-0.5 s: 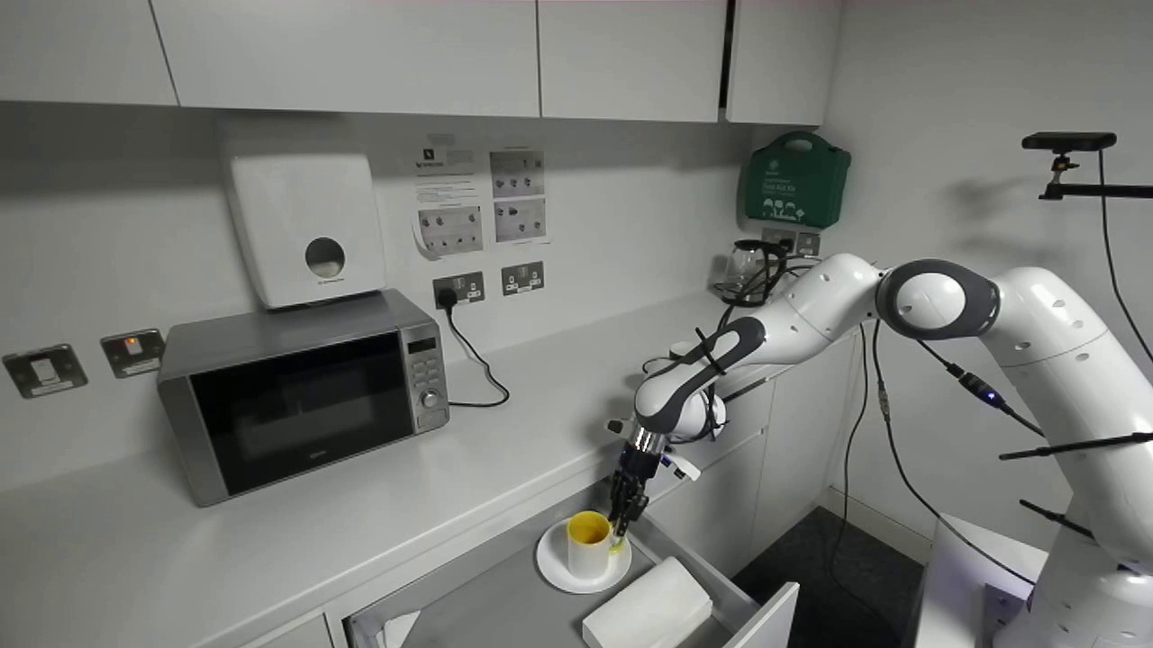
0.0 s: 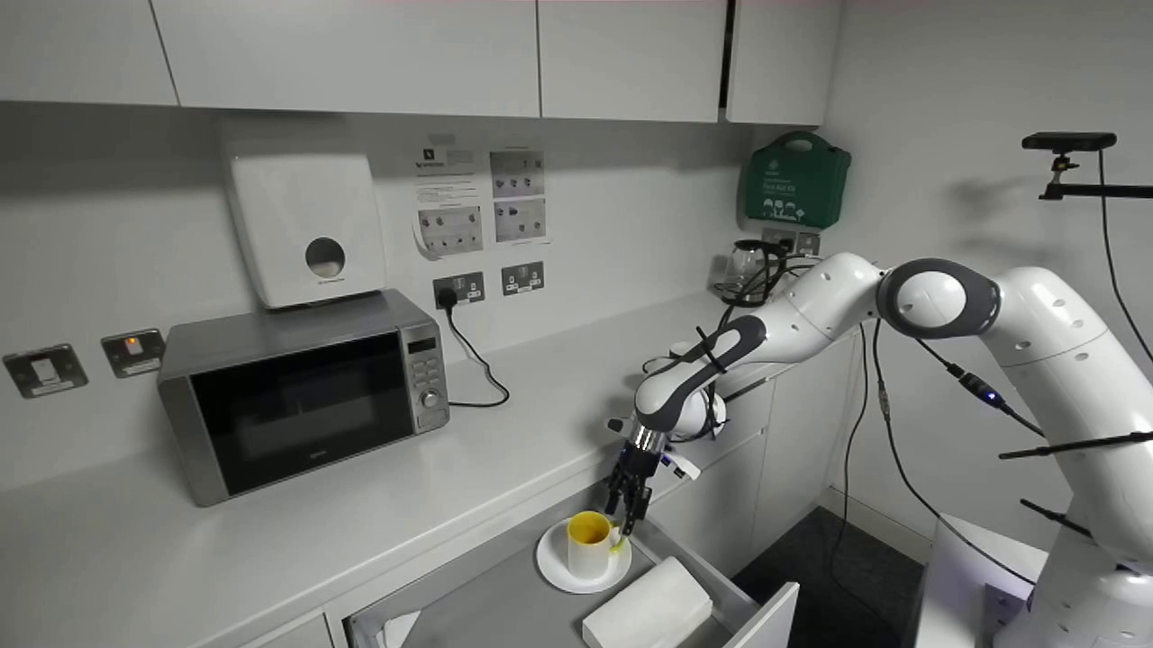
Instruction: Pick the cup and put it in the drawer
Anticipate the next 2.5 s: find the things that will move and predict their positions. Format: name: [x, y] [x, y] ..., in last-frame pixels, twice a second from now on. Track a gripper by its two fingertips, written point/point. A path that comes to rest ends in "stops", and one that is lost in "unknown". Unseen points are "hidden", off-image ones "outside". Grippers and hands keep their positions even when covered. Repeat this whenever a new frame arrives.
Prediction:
gripper: [609, 514]/[623, 535] [611, 503]/[624, 523] [631, 489]/[641, 506] [659, 466]/[664, 480] [704, 448]/[701, 467] [756, 464]/[749, 490]

